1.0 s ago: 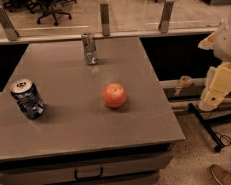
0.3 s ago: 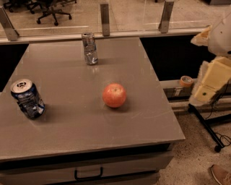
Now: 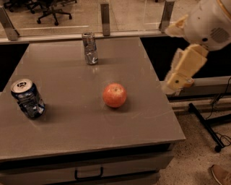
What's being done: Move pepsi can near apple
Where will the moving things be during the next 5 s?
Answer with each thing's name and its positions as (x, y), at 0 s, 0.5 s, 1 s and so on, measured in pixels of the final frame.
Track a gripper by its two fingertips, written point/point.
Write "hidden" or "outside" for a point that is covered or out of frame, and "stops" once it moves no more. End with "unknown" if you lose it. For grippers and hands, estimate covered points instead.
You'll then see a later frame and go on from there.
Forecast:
blue pepsi can: (28, 99) (28, 99) (28, 99) (28, 99) (28, 99) (28, 99) (28, 99) (28, 99) (28, 99) (25, 97) (22, 95)
robot gripper: (167, 91)/(167, 31) (123, 84)/(123, 26) (95, 90)/(97, 30) (79, 95)/(81, 37) (73, 100)/(71, 49) (67, 104)/(62, 60) (59, 107)/(52, 67) (51, 110)/(42, 71) (42, 112)/(32, 74) (34, 108)/(29, 82) (27, 104)/(25, 90)

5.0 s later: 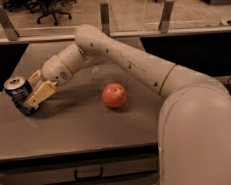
blue pepsi can: (22, 95) (27, 93) (43, 79) (62, 68) (78, 65) (89, 66) (97, 68) (98, 73) (99, 77) stops
red apple: (114, 95) (114, 95) (114, 95) (114, 95) (114, 95) (114, 95) (114, 95) (115, 96) (118, 101) stops
robot gripper: (27, 104)/(25, 90) (31, 101)/(29, 87) (46, 87)/(45, 75) (64, 76)/(63, 64) (80, 72)/(80, 61) (90, 73)/(90, 62) (97, 75)/(97, 63) (99, 83)/(100, 70) (101, 92)/(99, 70) (94, 88)/(95, 64) (95, 81)/(97, 58)

